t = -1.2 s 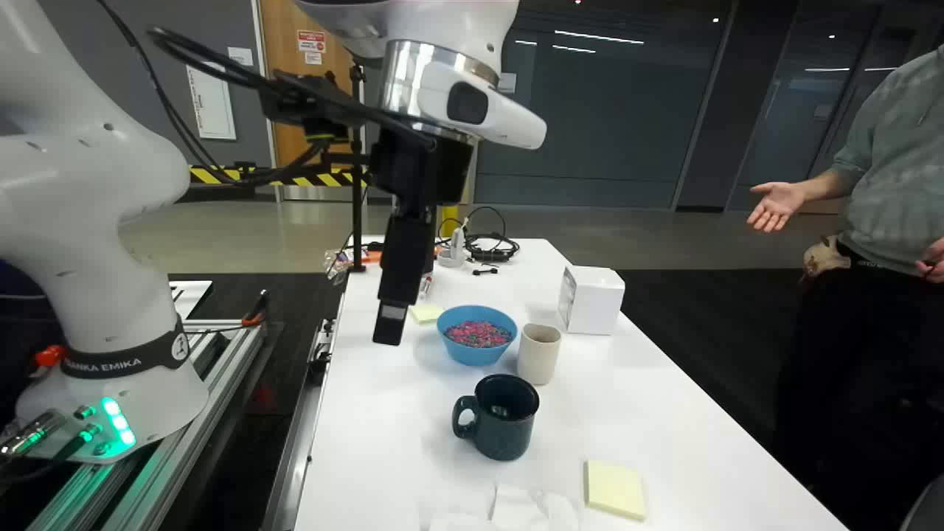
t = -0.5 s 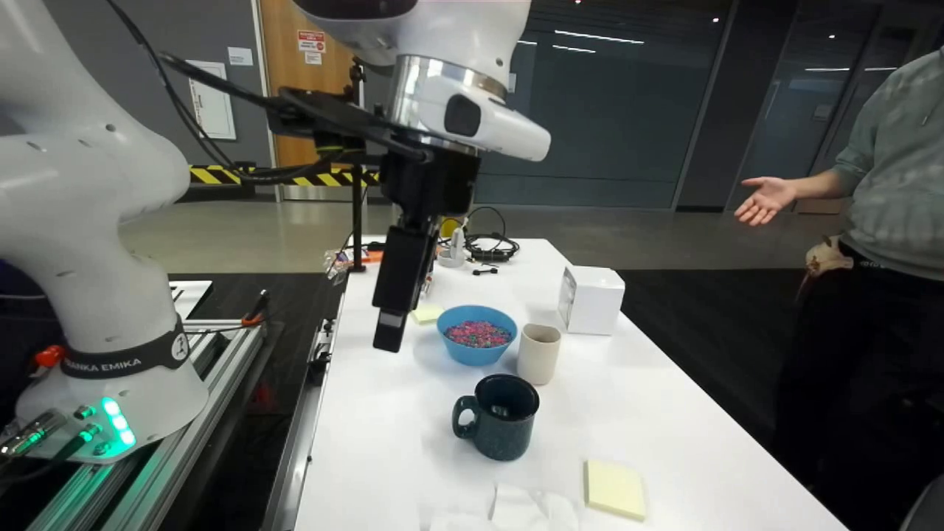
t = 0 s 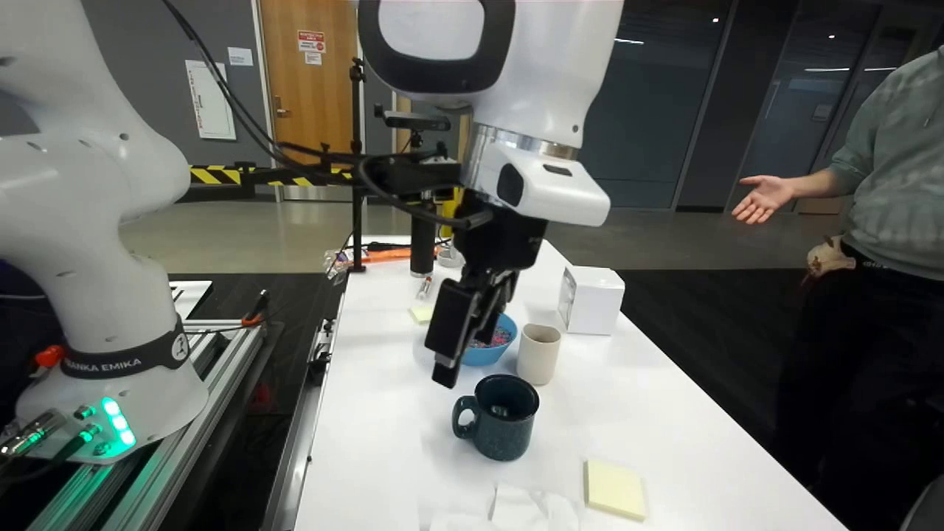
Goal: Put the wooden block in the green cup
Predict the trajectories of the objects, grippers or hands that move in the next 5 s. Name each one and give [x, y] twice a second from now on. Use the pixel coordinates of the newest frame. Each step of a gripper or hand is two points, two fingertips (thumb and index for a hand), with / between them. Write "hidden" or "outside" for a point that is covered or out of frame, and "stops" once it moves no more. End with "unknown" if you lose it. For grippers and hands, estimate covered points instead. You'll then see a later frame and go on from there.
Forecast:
human hand on the left: [739, 180]/[732, 214] [748, 187]/[740, 221] [752, 185]/[745, 219] [754, 186]/[749, 220] [752, 192]/[749, 225] [742, 185]/[736, 217] [738, 183]/[732, 214] [752, 192]/[751, 224] [763, 197]/[764, 229] [768, 200]/[770, 230] [770, 201]/[773, 230]
gripper: [443, 383]/[480, 345] [520, 413]/[562, 373] [527, 470]/[580, 427] [534, 500]/[593, 455] [534, 508]/[602, 472] outside outside outside outside outside outside

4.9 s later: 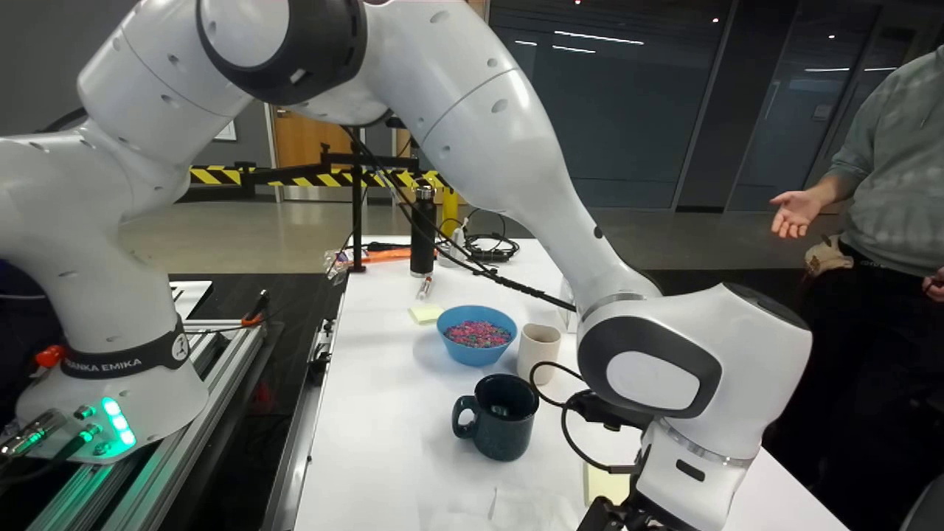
small wooden block: hidden hidden hidden hidden hidden [630, 499] [575, 424] [540, 392] [523, 391] [510, 398] [497, 405]
human hand on the right: [925, 280]/[928, 292] [922, 279]/[925, 291] [919, 277]/[922, 289] [916, 275]/[919, 286] [915, 274]/[919, 286] [915, 275]/[919, 286] [916, 276]/[920, 286] [914, 276]/[918, 286] [911, 274]/[915, 285] [909, 272]/[911, 284] [906, 270]/[908, 282]
gripper: outside outside outside outside outside [614, 517]/[639, 516] [555, 433]/[577, 431] [525, 398]/[544, 395] [506, 396]/[523, 393] [501, 389]/[518, 386] [491, 385]/[527, 379]

